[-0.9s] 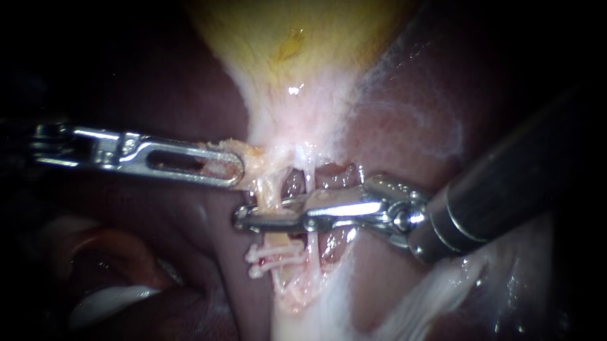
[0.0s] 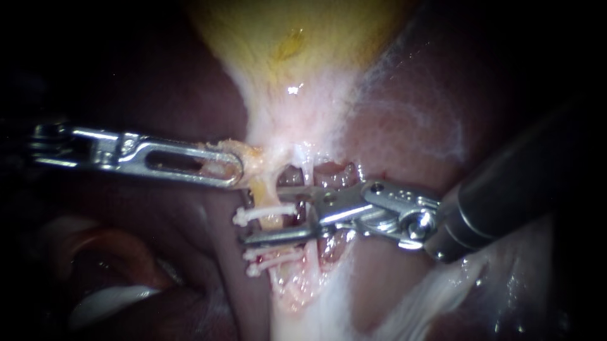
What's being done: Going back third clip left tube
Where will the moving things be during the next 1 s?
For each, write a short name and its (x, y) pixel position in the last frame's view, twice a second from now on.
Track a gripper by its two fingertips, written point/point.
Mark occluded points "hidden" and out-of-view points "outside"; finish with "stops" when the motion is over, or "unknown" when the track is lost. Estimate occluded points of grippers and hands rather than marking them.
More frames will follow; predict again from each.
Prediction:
right gripper: (245, 193)/(241, 241) (330, 168)/(332, 224) (377, 160)/(380, 219)

